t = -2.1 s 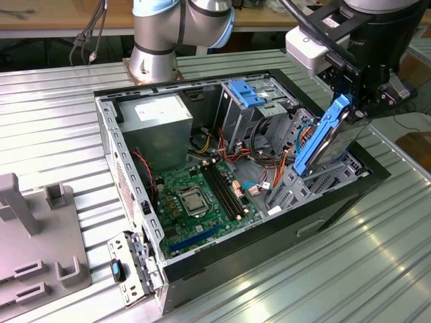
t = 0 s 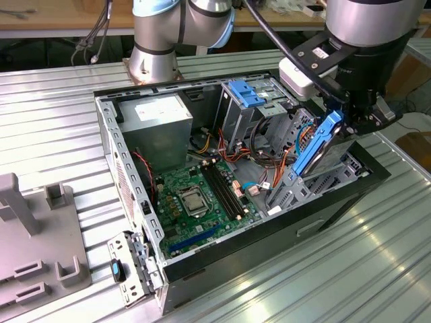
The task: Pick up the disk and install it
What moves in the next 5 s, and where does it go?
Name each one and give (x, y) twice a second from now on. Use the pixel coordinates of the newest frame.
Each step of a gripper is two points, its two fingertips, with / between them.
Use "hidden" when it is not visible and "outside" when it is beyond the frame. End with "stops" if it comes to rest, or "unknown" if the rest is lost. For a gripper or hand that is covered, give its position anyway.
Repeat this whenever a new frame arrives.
hard disk in blue caddy: (331, 144) (329, 148) (327, 151) (324, 155) (321, 159) (318, 163) (316, 165) (315, 167) (314, 168) (313, 169) (306, 179)
gripper: (336, 117)/(348, 129) (333, 122)/(345, 134) (331, 125)/(342, 138) (328, 130)/(339, 142) (325, 134)/(336, 147) (323, 138)/(334, 150) (320, 141)/(331, 153) (320, 142)/(331, 154) stops

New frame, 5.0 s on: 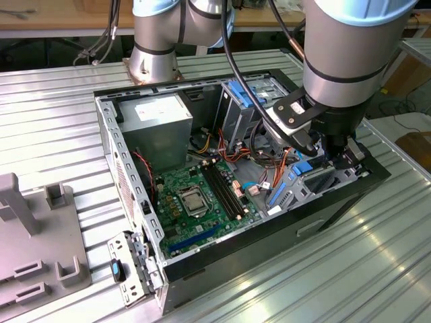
gripper: (317, 143)/(330, 157) (316, 141)/(331, 159) (322, 147)/(329, 155) (321, 154)/(322, 154) (323, 154)/(324, 154) (328, 153)/(329, 153) (329, 152)/(329, 153) (329, 152)/(329, 153) (332, 148)/(332, 149) stops

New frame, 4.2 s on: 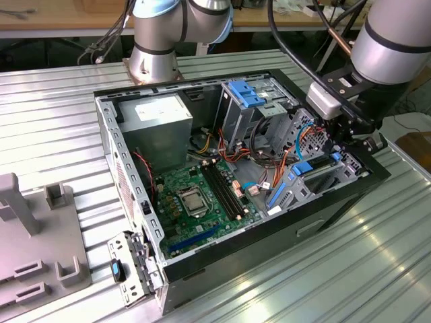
gripper: (332, 147)/(333, 148) (332, 146)/(332, 147) (334, 145)/(334, 146) (336, 145)/(337, 145) (334, 146)/(334, 146) (336, 142)/(337, 142) (334, 141)/(334, 141) (334, 138)/(334, 138) (330, 126)/(330, 127) (327, 118)/(328, 118) (327, 112)/(327, 112)

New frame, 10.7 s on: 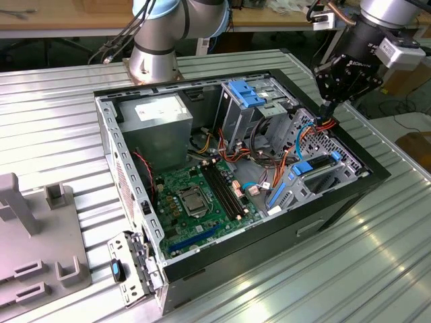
gripper: (325, 111)/(325, 111) (328, 109)/(329, 109) (328, 109)/(328, 109) (327, 109)/(327, 109) (330, 109)/(330, 109) (333, 108)/(334, 108) (333, 109)/(335, 108) (332, 111)/(340, 110) (331, 114)/(340, 112) stops

